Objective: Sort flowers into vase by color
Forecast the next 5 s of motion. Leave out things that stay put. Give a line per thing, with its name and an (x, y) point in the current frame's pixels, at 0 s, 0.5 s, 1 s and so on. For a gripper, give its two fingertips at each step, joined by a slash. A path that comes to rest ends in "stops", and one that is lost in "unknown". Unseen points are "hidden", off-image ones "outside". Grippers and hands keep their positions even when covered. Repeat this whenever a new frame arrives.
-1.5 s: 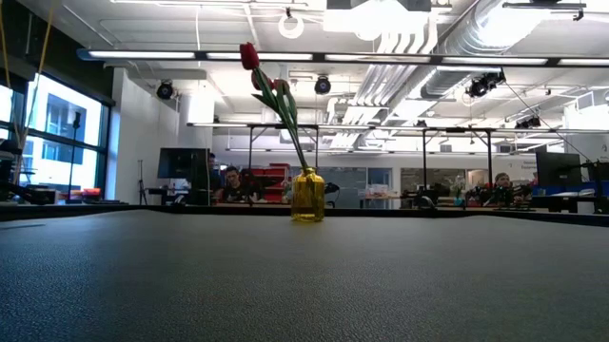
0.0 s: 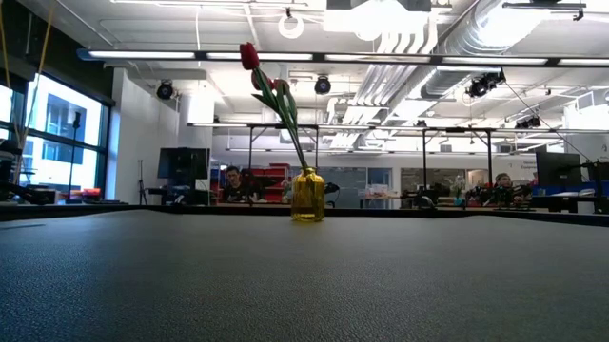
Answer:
yellow and white flower bouquet: hidden hidden hidden hidden hidden (13, 27) (32, 50) (68, 140) (85, 194) (80, 194) (78, 194)
long-stemmed flower bunch: hidden hidden hidden hidden hidden hidden hidden (137, 43) (213, 37) (264, 39) (263, 40)

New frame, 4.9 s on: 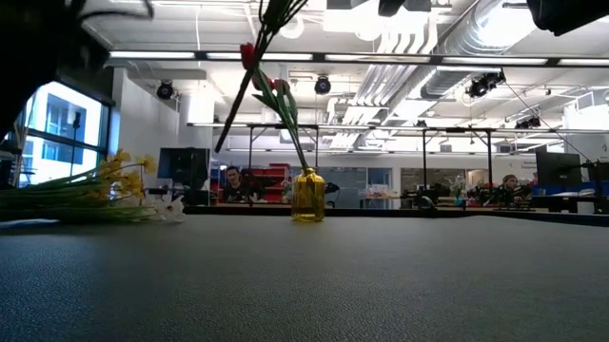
green glass vase: hidden hidden hidden hidden (40, 160) (79, 130) (117, 119) (130, 142) (125, 154) (121, 161) (120, 161)
yellow and white flower bouquet: (78, 194) (78, 194) (78, 194) (136, 175) (193, 156) (221, 91) (233, 46) (229, 44) (224, 42) (214, 37) (198, 33)
long-stemmed flower bunch: (263, 41) (263, 38) (263, 38) (262, 35) (261, 33) (260, 31) (259, 24) (234, 15) (174, 14) (139, 19) (139, 35)
left gripper: outside outside outside outside (116, 154)/(99, 150) (150, 109)/(129, 110) (177, 83)/(156, 88) (178, 100)/(159, 104) (171, 109)/(152, 113) (165, 117)/(146, 121) (160, 123)/(143, 127)

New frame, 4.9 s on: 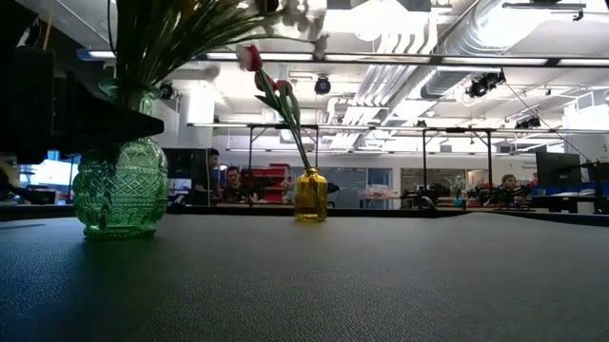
green glass vase: (121, 161) (118, 160) (111, 158) (116, 158) (121, 159) (126, 160) (117, 159) (121, 173) (140, 195) (147, 196) (147, 196)
yellow and white flower bouquet: (202, 33) (186, 33) (171, 38) (178, 35) (184, 33) (190, 30) (172, 29) (141, 98) (115, 200) (122, 197) (122, 197)
long-stemmed flower bunch: (140, 32) (136, 48) (145, 49) (148, 48) (151, 47) (154, 46) (130, 46) (118, 106) (125, 196) (133, 195) (133, 195)
left gripper: (163, 126)/(145, 129) (150, 112)/(138, 118) (131, 78)/(131, 101) (136, 80)/(133, 101) (140, 82)/(134, 101) (145, 84)/(135, 101) (121, 86)/(117, 104) (105, 98)/(110, 105) (99, 141)/(110, 133) (52, 201)/(78, 190) (21, 145)/(33, 141)
right gripper: outside outside outside outside outside outside outside outside outside (272, 10)/(278, 16) (153, 66)/(181, 87)

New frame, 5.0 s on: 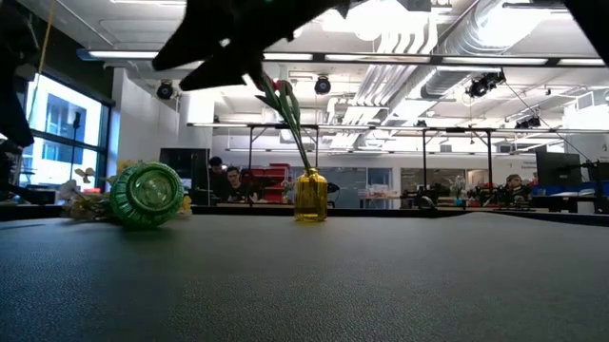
yellow and white flower bouquet: (122, 197) (122, 197) (122, 197) (122, 197) (122, 197) (122, 197) (122, 197) (122, 197) (119, 198) (115, 200) (108, 198)
left gripper: (21, 145)/(33, 141) (11, 157)/(26, 143) (9, 168)/(31, 146) (47, 147)/(69, 127) (97, 133)/(120, 123) (124, 124)/(146, 122) (130, 146)/(149, 146) (131, 178)/(148, 177) (132, 195)/(147, 195) (128, 196)/(140, 196) (104, 168)/(115, 167)
right gripper: (153, 66)/(181, 87) (133, 138)/(178, 153) (122, 166)/(179, 182) (162, 166)/(205, 169) (270, 154)/(281, 152) (332, 178)/(336, 178) (307, 153)/(311, 163) (264, 114)/(268, 136) (233, 122)/(241, 146) (217, 158)/(228, 174) (228, 169)/(238, 176)

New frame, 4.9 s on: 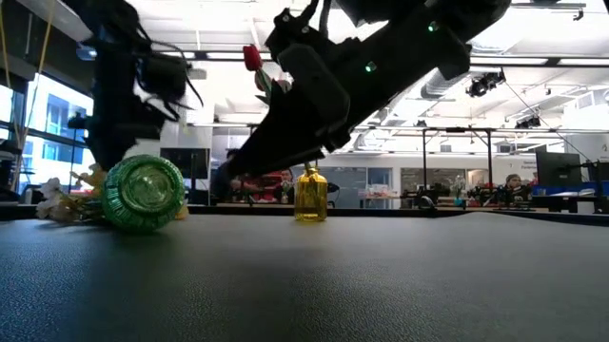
green glass vase: (143, 194) (143, 194) (143, 194) (143, 194) (143, 194) (149, 194) (138, 194) (118, 193) (123, 190) (126, 173) (130, 156)
yellow and white flower bouquet: (108, 198) (108, 199) (108, 199) (108, 199) (108, 199) (100, 198) (109, 197) (135, 196) (171, 181) (181, 130) (190, 80)
long-stemmed flower bunch: (126, 196) (126, 196) (126, 197) (126, 197) (126, 197) (118, 194) (125, 192) (147, 190) (174, 176) (176, 128) (178, 79)
left gripper: (107, 177)/(116, 175) (91, 132)/(108, 134) (76, 87)/(101, 94) (95, 123)/(125, 118) (101, 169)/(144, 157) (98, 206)/(146, 193) (92, 214)/(129, 205) (95, 209)/(117, 204) (126, 195)/(147, 192) (136, 162)/(157, 161) (146, 130)/(167, 131)
right gripper: (223, 169)/(234, 177) (248, 169)/(256, 175) (273, 169)/(278, 174) (260, 154)/(265, 160) (255, 149)/(260, 155) (256, 151)/(261, 157) (256, 152)/(262, 159) (256, 154)/(262, 161) (258, 156)/(264, 163) stops

